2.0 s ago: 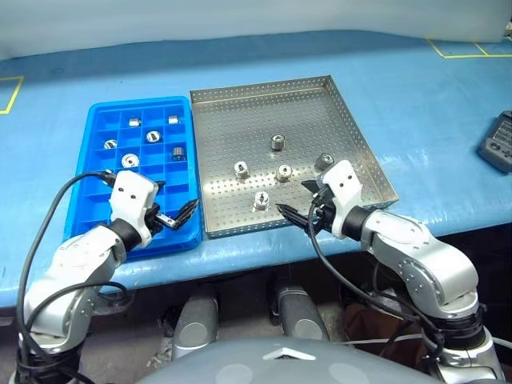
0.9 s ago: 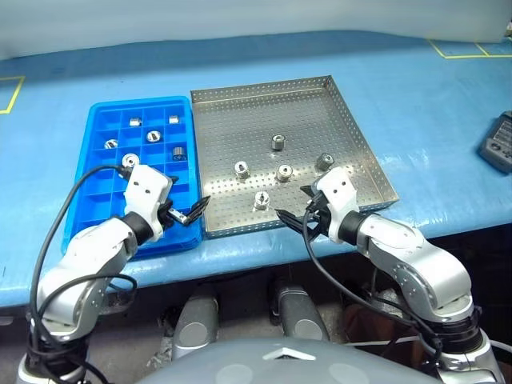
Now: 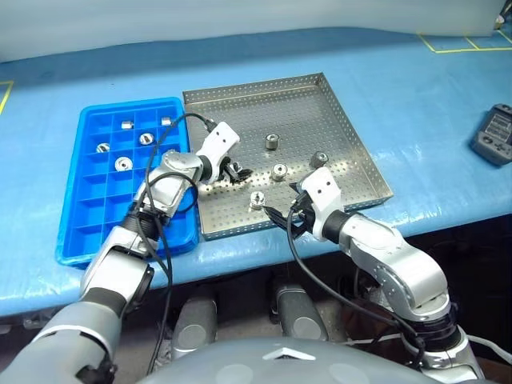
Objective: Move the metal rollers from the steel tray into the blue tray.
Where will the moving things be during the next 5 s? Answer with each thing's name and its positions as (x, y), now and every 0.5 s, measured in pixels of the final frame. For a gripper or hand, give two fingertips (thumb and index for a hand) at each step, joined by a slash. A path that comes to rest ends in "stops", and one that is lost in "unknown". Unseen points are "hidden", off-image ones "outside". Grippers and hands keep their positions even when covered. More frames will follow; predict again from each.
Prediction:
silver metal roller: (235, 169) (231, 169) (179, 169) (126, 169) hidden hidden (91, 190) (91, 190) hidden hidden (109, 180)
silver metal roller: (257, 200) (257, 200) (260, 200) (263, 200) (264, 200) (265, 200) (256, 199) (252, 197) (214, 184) (150, 165) (131, 194)
silver metal roller: (278, 172) (278, 172) hidden hidden hidden (288, 173) (277, 171) (275, 171) (280, 172) (289, 173) (290, 174)
silver metal roller: (272, 142) (272, 142) (276, 142) (280, 143) (280, 143) (282, 143) (270, 142) (268, 142) (273, 142) (281, 144) (283, 144)
grey metal roller: (318, 160) (318, 160) (322, 161) (326, 163) (326, 163) (328, 164) (317, 160) (315, 159) (320, 161) (328, 163) (330, 164)
grey metal roller: hidden hidden hidden (326, 193) (325, 192) (327, 193) (316, 189) hidden hidden (328, 194) (328, 194)
left gripper: (230, 158)/(253, 171) (229, 162)/(245, 173) (174, 163)/(191, 168) (119, 164)/(137, 164) (91, 165)/(120, 162) (136, 133)/(179, 135) (223, 172)/(251, 188) (245, 186)/(262, 200) (207, 179)/(222, 186) (139, 162)/(156, 162) (121, 188)/(142, 186)
right gripper: (262, 206)/(289, 184) (259, 205)/(286, 182) (245, 204)/(270, 179) (230, 203)/(255, 176) (226, 202)/(252, 175) (238, 200)/(263, 175) (264, 207)/(292, 186) (266, 206)/(294, 186) (250, 203)/(277, 181) (226, 205)/(251, 178) (223, 207)/(247, 179)

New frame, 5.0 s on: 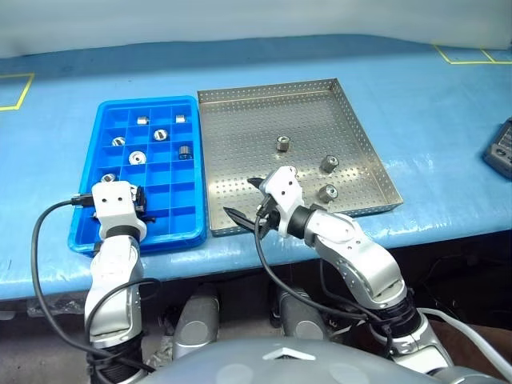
silver metal roller: (109, 180) hidden (100, 186) (95, 190) (89, 194) (87, 196) (84, 198) (78, 203) (65, 213) (76, 204) hidden
silver metal roller: (131, 194) hidden (124, 206) (121, 208) (118, 210) (116, 212) (114, 213) (108, 217) (97, 226) (107, 218) (130, 203)
silver metal roller: (290, 174) (289, 173) (283, 170) (287, 148) (291, 125) (301, 122) (299, 124) (292, 125) (279, 123) (291, 124) (316, 130)
silver metal roller: (283, 144) (282, 144) (275, 142) (270, 142) (264, 142) (263, 142) (261, 142) (257, 142) hidden (186, 122) (129, 169)
grey metal roller: (330, 164) (329, 164) (322, 161) (317, 160) (312, 158) (309, 157) (307, 156) (301, 155) (289, 153) (300, 155) (323, 161)
grey metal roller: (328, 194) (328, 194) hidden hidden (311, 188) (309, 187) (307, 186) (302, 184) (292, 182) hidden (328, 193)
left gripper: (122, 190)/(141, 187) (128, 170)/(169, 170) (210, 144)/(247, 152) (234, 153)/(265, 166) (258, 162)/(284, 180) (254, 153)/(281, 168) (247, 140)/(276, 150) (242, 133)/(270, 140) (241, 137)/(261, 141) (193, 125)/(215, 125) (118, 165)/(140, 165)
right gripper: (223, 207)/(247, 179) (231, 205)/(255, 179) (268, 196)/(297, 178) (270, 197)/(299, 179) (271, 198)/(301, 180) (268, 197)/(298, 179) (267, 196)/(297, 179) (264, 196)/(295, 180) (265, 194)/(297, 179) (250, 196)/(279, 177) (218, 198)/(243, 172)

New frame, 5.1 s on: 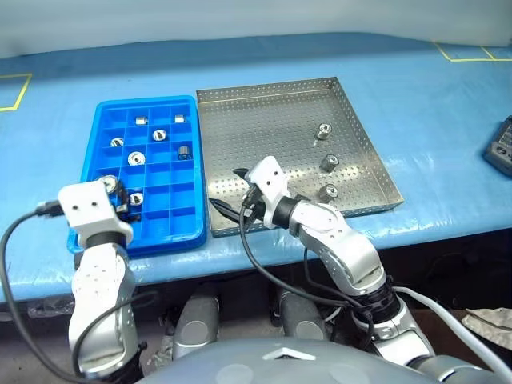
silver metal roller: hidden (114, 178) (106, 183) (97, 189) (96, 191) (98, 190) (114, 180) (124, 174) (131, 170) (140, 166) (138, 166)
silver metal roller: (136, 199) (138, 196) (132, 205) (125, 210) (123, 211) (125, 211) hidden (147, 197) (154, 193) (161, 190) (160, 191)
silver metal roller: (323, 131) (329, 133) (322, 130) (313, 128) (312, 127) (314, 128) (330, 132) (340, 136) (349, 139) (359, 142) (358, 142)
silver metal roller: (108, 186) (98, 230) (95, 238) (93, 238) (93, 238) (96, 236) (106, 228) (120, 214) (124, 212) (131, 208) hidden
grey metal roller: (330, 163) (334, 165) hidden hidden hidden (254, 130) (197, 161) (191, 168) (193, 165) (192, 163) (186, 166)
grey metal roller: (328, 193) (332, 194) hidden hidden hidden hidden (328, 199) (340, 203) (348, 206) (355, 208) (355, 208)
left gripper: (97, 182)/(119, 182) (79, 222)/(103, 214) (153, 190)/(194, 197) (222, 186)/(255, 208) (217, 183)/(250, 201) (191, 172)/(229, 181) (132, 192)/(175, 190) (120, 204)/(165, 199) (123, 207)/(168, 202) (126, 211)/(170, 206) (138, 203)/(180, 200)
right gripper: (209, 198)/(233, 170) (203, 203)/(225, 174) (260, 172)/(292, 159) (303, 153)/(343, 158) (288, 146)/(320, 149) (252, 135)/(270, 126) (190, 165)/(202, 152) (183, 173)/(194, 160) (185, 169)/(196, 156) (184, 168)/(196, 154) (190, 151)/(208, 135)

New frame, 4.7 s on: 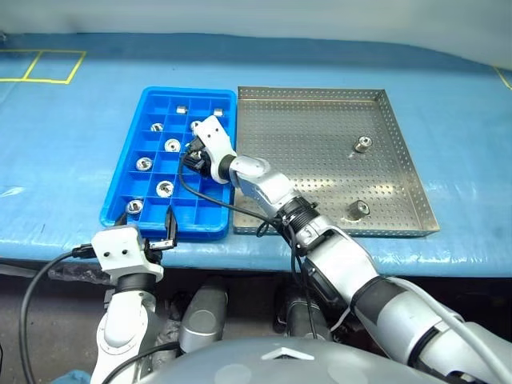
silver metal roller: (144, 164) (134, 168) (115, 177) (106, 182) stops
silver metal roller: (165, 189) (156, 193) (140, 200) (132, 204) stops
silver metal roller: (363, 144) (355, 140) (334, 132) hidden hidden hidden hidden hidden hidden hidden (270, 151)
silver metal roller: (134, 206) hidden (102, 229) stops
grey metal roller: (194, 163) (181, 168) (162, 174) (154, 178) stops
grey metal roller: (358, 210) (352, 207) (338, 199) hidden hidden hidden hidden hidden hidden hidden hidden
left gripper: (126, 212)/(170, 206) (146, 197)/(187, 196) (163, 187)/(203, 191) (175, 185)/(214, 191) (180, 186)/(219, 192) (181, 186)/(219, 191) (182, 186)/(220, 191) (183, 186)/(221, 191) (187, 183)/(224, 190) stops
right gripper: (185, 168)/(197, 153) (194, 139)/(216, 123) (245, 124)/(279, 118) (292, 119)/(335, 121) (306, 121)/(346, 126) (310, 126)/(345, 132) (315, 130)/(344, 138) (314, 134)/(340, 142) (301, 138)/(334, 146) (291, 145)/(332, 150) (288, 156)/(335, 155)
hand on the right: outside outside outside outside outside outside outside outside outside (306, 141)/(295, 129) (320, 161)/(312, 150)
hand on the left: outside outside outside (0, 210)/(16, 194) (7, 201)/(40, 192) (23, 204)/(59, 201) (40, 207)/(77, 209) (10, 217)/(58, 216) outside outside outside

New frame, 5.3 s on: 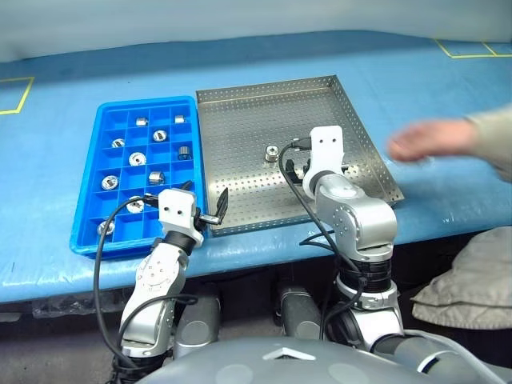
silver metal roller: (109, 183) (108, 183) (107, 184) (108, 183) (117, 177) (123, 173) (118, 176) (113, 179) (108, 182) stops
silver metal roller: (134, 205) (134, 205) (134, 205) (135, 205) (142, 200) (148, 196) (144, 197) (139, 198) (135, 200) stops
silver metal roller: (272, 154) (271, 153) (269, 153) (260, 149) (215, 149) (173, 175) (178, 183) (182, 191) hidden hidden hidden
silver metal roller: (106, 228) (105, 229) (104, 230) (105, 230) (112, 223) (117, 219) (112, 223) (108, 227) (103, 231) stops
grey metal roller: hidden hidden hidden hidden (338, 199) (344, 202) hidden hidden hidden hidden (279, 172)
left gripper: (192, 181)/(227, 187) (197, 182)/(232, 192) (203, 183)/(239, 198) (198, 183)/(234, 198) (171, 189)/(210, 198) (165, 194)/(204, 205) (179, 190)/(217, 203) (193, 186)/(229, 202) (199, 188)/(235, 204) (202, 190)/(237, 207) (205, 193)/(238, 210)
right gripper: (289, 161)/(336, 160) (275, 159)/(316, 157) (261, 156)/(293, 152) (252, 153)/(271, 145) (208, 154)/(225, 142) (185, 177)/(200, 162) (228, 178)/(253, 163) (272, 179)/(305, 165) (285, 180)/(316, 168) (278, 178)/(302, 166) (271, 177)/(287, 164)
hand on the right: (396, 158)/(389, 149) outside outside outside outside outside outside (185, 190)/(176, 185) (253, 206)/(241, 200) (370, 231)/(354, 220) (487, 255)/(467, 241)

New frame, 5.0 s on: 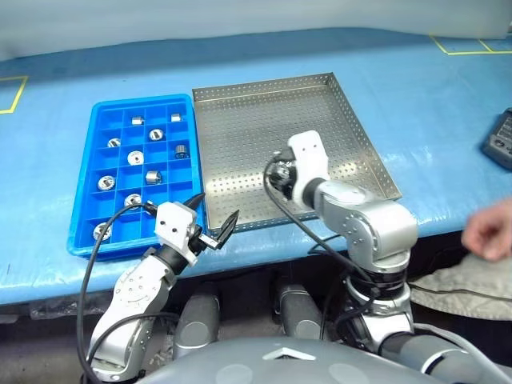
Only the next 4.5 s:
silver metal roller: (106, 182) (118, 176) (130, 170) (127, 171) (112, 180) (107, 182) (119, 176) (139, 165) (156, 158) (160, 157)
silver metal roller: (133, 201) (143, 196) (153, 190) (150, 192) (138, 199) (134, 201) (144, 196) (161, 187) (177, 181) (180, 180)
silver metal roller: hidden (295, 164) (302, 166) (299, 165) (287, 162) (280, 163) (238, 171) (186, 184) (186, 207) (200, 210)
silver metal roller: (102, 232) (112, 224) (122, 217) (119, 219) (107, 228) (103, 231) (113, 224) (129, 211) (145, 202) (148, 201)
grey metal roller: (154, 177) (164, 173) (174, 169) (172, 170) (159, 175) (154, 177) (165, 173) (183, 166) (199, 161) (203, 161)
grey metal roller: (279, 172) (215, 167) (202, 182) (203, 191) (188, 195) (183, 197) hidden hidden (222, 187) hidden
left gripper: (205, 193)/(238, 210) (172, 200)/(210, 212) (167, 204)/(205, 217) (180, 196)/(217, 212) (195, 190)/(231, 207) (197, 189)/(233, 206) (163, 201)/(204, 210) (120, 218)/(166, 218) (124, 223)/(171, 225) (142, 212)/(186, 218)
right gripper: (271, 177)/(287, 164) (208, 173)/(221, 159) (193, 186)/(209, 170) (205, 181)/(231, 162) (263, 157)/(302, 154) (271, 161)/(297, 159) (232, 174)/(248, 165) (180, 190)/(193, 176) (177, 212)/(192, 196) (183, 208)/(208, 186)
hand on the right: (487, 255)/(467, 241) (478, 312)/(481, 316) (470, 318)/(471, 324) (468, 310)/(469, 316) (458, 287)/(459, 293) (450, 279)/(452, 286) (452, 289)/(454, 295) (460, 308)/(462, 314) (457, 293)/(458, 296) (338, 133)/(330, 125)

